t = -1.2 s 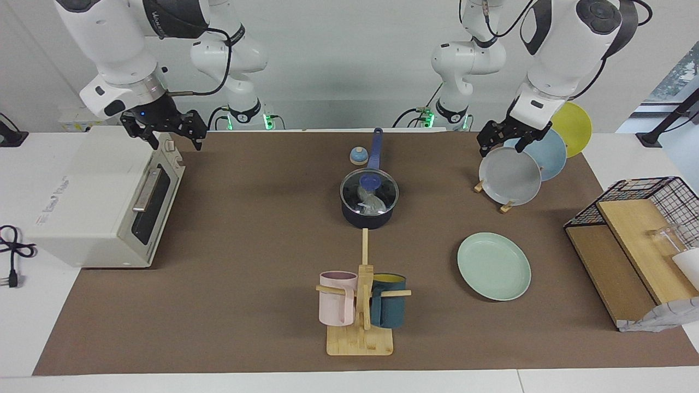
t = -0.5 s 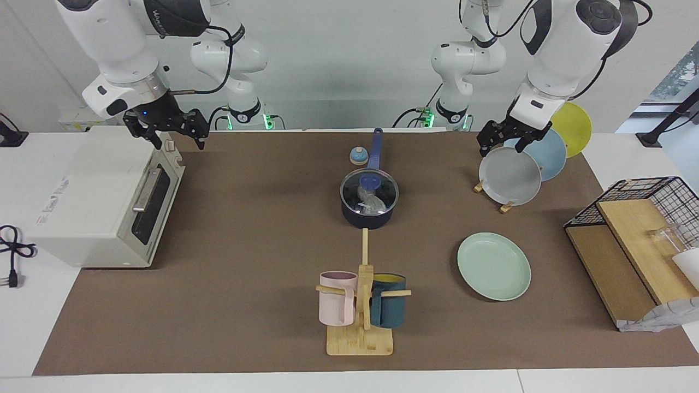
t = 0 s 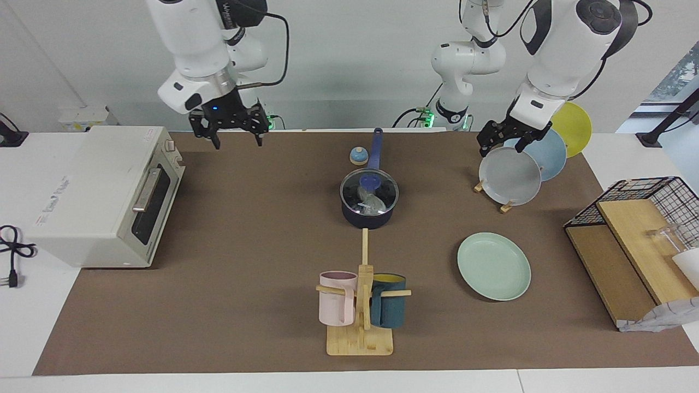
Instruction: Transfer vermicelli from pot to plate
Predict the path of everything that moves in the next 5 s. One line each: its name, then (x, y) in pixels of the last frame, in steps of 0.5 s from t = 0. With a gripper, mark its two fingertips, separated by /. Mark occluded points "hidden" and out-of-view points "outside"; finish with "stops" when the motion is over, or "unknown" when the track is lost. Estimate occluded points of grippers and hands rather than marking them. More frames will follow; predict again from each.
glass lid with blue knob: (369, 192) (369, 192) (369, 192) (369, 192) (369, 192) (369, 192) (369, 192) (369, 192) (360, 195) (319, 208) (272, 225)
robot's left gripper: (485, 155)/(517, 150) (485, 155)/(517, 150) (485, 155)/(517, 150) (485, 155)/(517, 150) (485, 155)/(517, 150) (485, 155)/(517, 150) (484, 155)/(517, 150) (483, 154)/(516, 150) (483, 154)/(516, 150) (465, 153)/(498, 149) (357, 175)/(385, 170)
robot's right gripper: (219, 146)/(258, 143) (322, 159)/(357, 157) (359, 170)/(390, 168) (359, 179)/(389, 178) (358, 181)/(386, 180) (357, 178)/(386, 177) (354, 180)/(383, 180) (358, 182)/(379, 182) (355, 183)/(376, 182) (308, 195)/(330, 193) (244, 222)/(268, 216)

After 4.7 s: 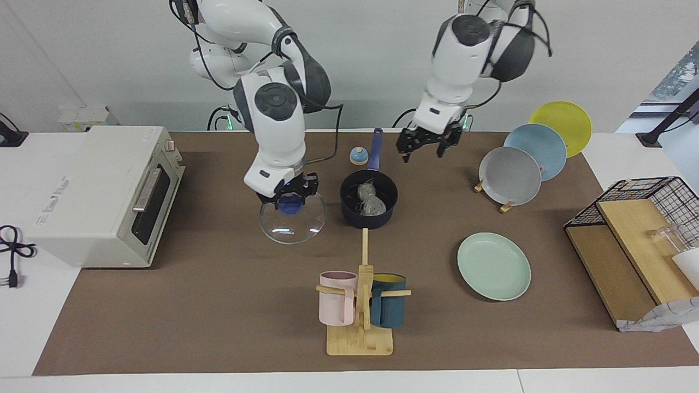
glass lid with blue knob: (292, 216) (255, 232) (240, 235) stops
white vermicelli bundle: (371, 201) (371, 201) (371, 201) (371, 202) (375, 200) (464, 204) (506, 245) (499, 266) stops
robot's left gripper: (406, 162)/(438, 156) (355, 188)/(382, 182) (353, 197)/(380, 194) (359, 202)/(373, 201) (373, 195)/(379, 194) (450, 185)/(457, 184) (503, 237)/(510, 237) (495, 258)/(502, 257) (493, 262)/(502, 262) (500, 234)/(531, 232) (513, 162)/(547, 159)
robot's right gripper: (274, 208)/(298, 203) (232, 227)/(255, 221) (226, 228)/(247, 222) (228, 227)/(250, 221) (213, 217)/(246, 209) (190, 175)/(228, 168) (176, 151)/(215, 147) (168, 155)/(207, 152) (168, 154)/(207, 152) (160, 153)/(199, 151) (158, 151)/(198, 149)

